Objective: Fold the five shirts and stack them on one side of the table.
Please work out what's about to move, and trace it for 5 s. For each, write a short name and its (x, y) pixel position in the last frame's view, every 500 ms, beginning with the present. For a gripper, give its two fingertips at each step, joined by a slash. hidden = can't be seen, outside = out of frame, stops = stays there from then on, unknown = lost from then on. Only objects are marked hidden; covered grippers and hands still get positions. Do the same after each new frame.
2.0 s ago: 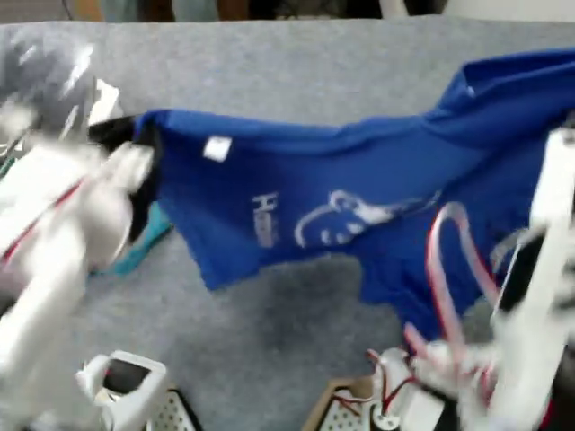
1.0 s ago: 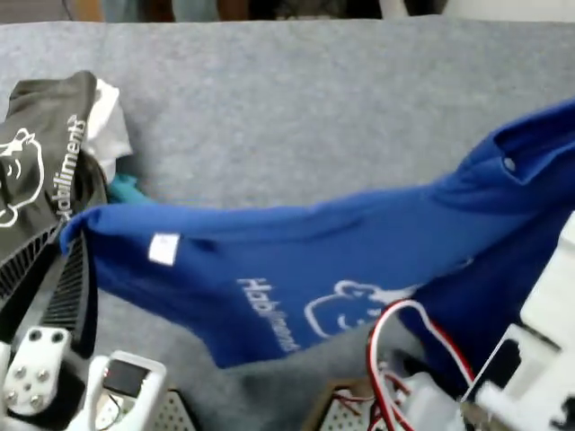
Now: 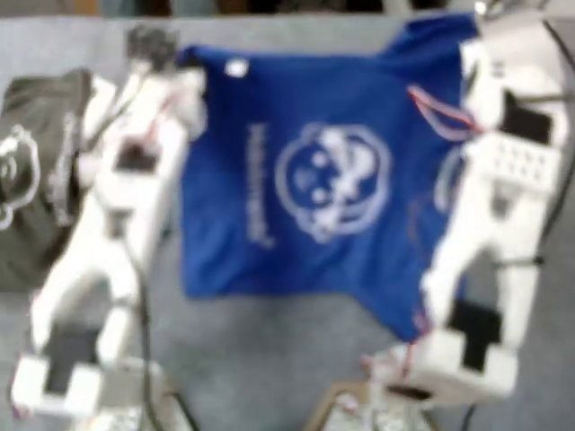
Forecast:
blue t-shirt: (339, 173) (336, 179) (338, 220) (340, 231) (340, 240) (340, 243) stops
left gripper: (182, 60)/(190, 62) (206, 68)/(213, 70) (221, 169)/(227, 171) (212, 233)/(218, 235) (196, 260)/(203, 262) (190, 264)/(197, 266) (184, 264)/(194, 267) (177, 265)/(191, 268) (181, 255)/(196, 257) (192, 238)/(206, 239) (194, 234)/(209, 235)
right gripper: (467, 63)/(474, 65) (450, 69)/(457, 71) (446, 128)/(453, 130) (461, 180)/(468, 181) (465, 246)/(472, 246) (462, 272)/(469, 272) (456, 277)/(466, 276) (450, 280)/(464, 278) (431, 282)/(449, 277) (404, 283)/(424, 276) (405, 302)/(426, 292)

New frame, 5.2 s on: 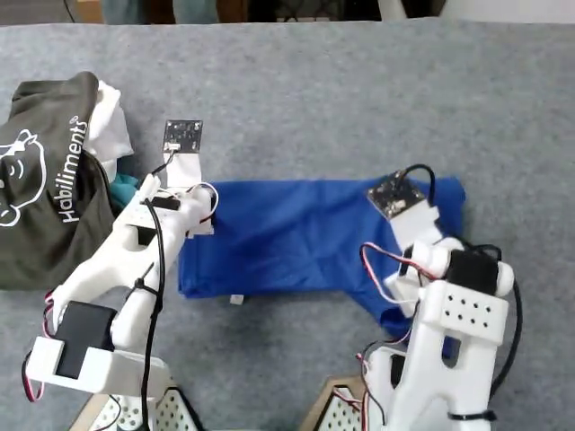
left gripper: (194, 233)/(209, 234) (194, 233)/(209, 234) (194, 233)/(209, 234) (194, 233)/(209, 234) (194, 233)/(209, 234) (192, 220)/(209, 220) (195, 213)/(213, 212) (189, 203)/(208, 201) (184, 197)/(202, 195) (183, 224)/(201, 223) (185, 225)/(202, 225)
right gripper: (408, 310)/(429, 299) (430, 303)/(448, 297) (439, 319)/(452, 314) (438, 326)/(450, 320) (435, 328)/(448, 321) (470, 265)/(487, 259) (457, 213)/(475, 209) (466, 212)/(483, 207) (471, 223)/(487, 216) (440, 291)/(451, 277) (421, 329)/(430, 312)

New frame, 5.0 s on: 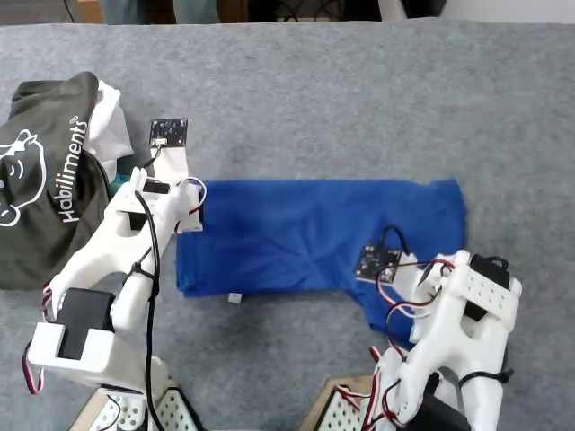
blue t-shirt: (334, 244) (334, 244) (334, 244) (332, 242) (325, 234) stops
right gripper: (420, 331)/(429, 314) (414, 338)/(421, 323) (414, 335)/(418, 327) (419, 314)/(422, 308) (427, 256)/(431, 249) (419, 220)/(423, 212) (414, 207)/(420, 192) (413, 235)/(422, 217) (405, 230)/(418, 216) (407, 232)/(420, 216) (408, 250)/(420, 234)

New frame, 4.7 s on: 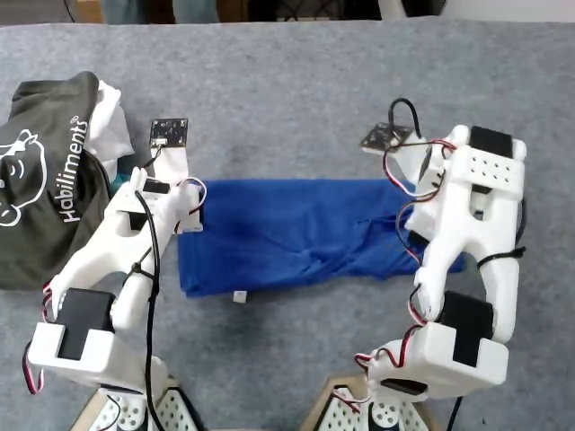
left gripper: (185, 225)/(202, 225) (185, 225)/(202, 225) (185, 225)/(202, 225) (185, 225)/(202, 225) (185, 225)/(202, 225) (185, 225)/(202, 225) (183, 226)/(200, 226) (181, 226)/(199, 226) (162, 213)/(182, 211) (154, 216)/(179, 211) (164, 234)/(193, 228)
right gripper: (411, 244)/(423, 227) (406, 254)/(418, 239) (399, 214)/(413, 201) (396, 244)/(408, 231) (373, 245)/(385, 232) (377, 238)/(390, 225) (364, 236)/(377, 223) (358, 249)/(371, 235) (384, 261)/(399, 247) (416, 272)/(432, 261) (444, 286)/(461, 277)

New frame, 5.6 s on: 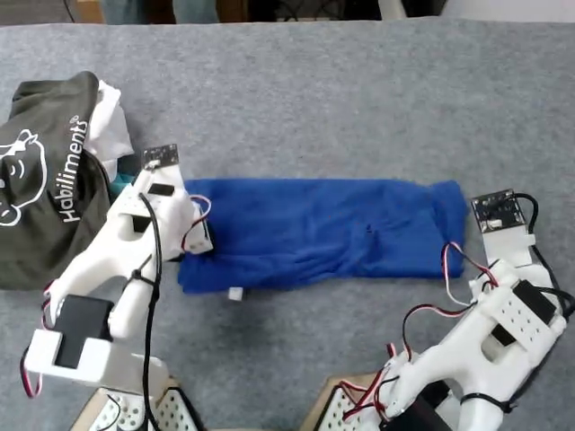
blue t-shirt: (319, 233) (316, 234) (343, 232) (370, 231) (375, 229) (384, 222) (387, 224) (388, 224) stops
left gripper: (175, 257)/(210, 250) (201, 243)/(208, 242) (264, 220)/(271, 221) (343, 223)/(350, 224) (381, 224)/(388, 226) (407, 203)/(414, 207) (422, 223)/(429, 228) (411, 212)/(425, 220) (366, 171)/(388, 180) (287, 153)/(310, 159) (283, 161)/(305, 169)
right gripper: (477, 303)/(496, 297) (487, 288)/(506, 290) (492, 265)/(510, 277) outside outside outside outside outside outside (435, 189)/(456, 183) (437, 210)/(458, 206)

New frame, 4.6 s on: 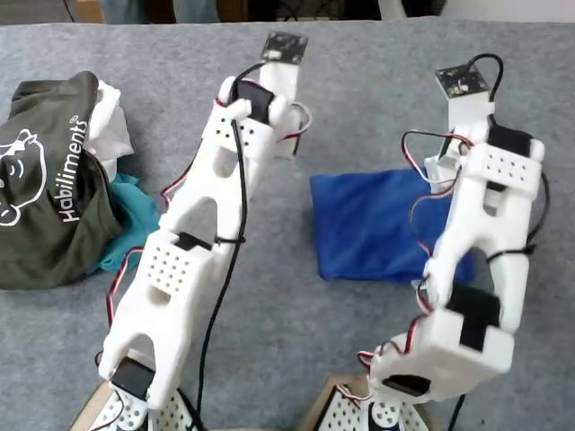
left gripper: (271, 149)/(295, 155) (286, 164)/(308, 172) (301, 179)/(322, 189) (316, 194)/(335, 207) (327, 181)/(348, 192) (323, 199)/(343, 211) (303, 241)/(322, 256) (307, 256)/(325, 271) (303, 255)/(320, 269) (261, 208)/(280, 219) (209, 235)/(228, 244)
right gripper: (435, 189)/(456, 183) (438, 215)/(458, 211) (440, 242)/(460, 239) (443, 268)/(462, 268) (461, 246)/(480, 247) (474, 201)/(494, 202) (463, 186)/(483, 187) (453, 190)/(472, 191) (451, 188)/(469, 190) (466, 185)/(484, 189) (449, 240)/(466, 247)

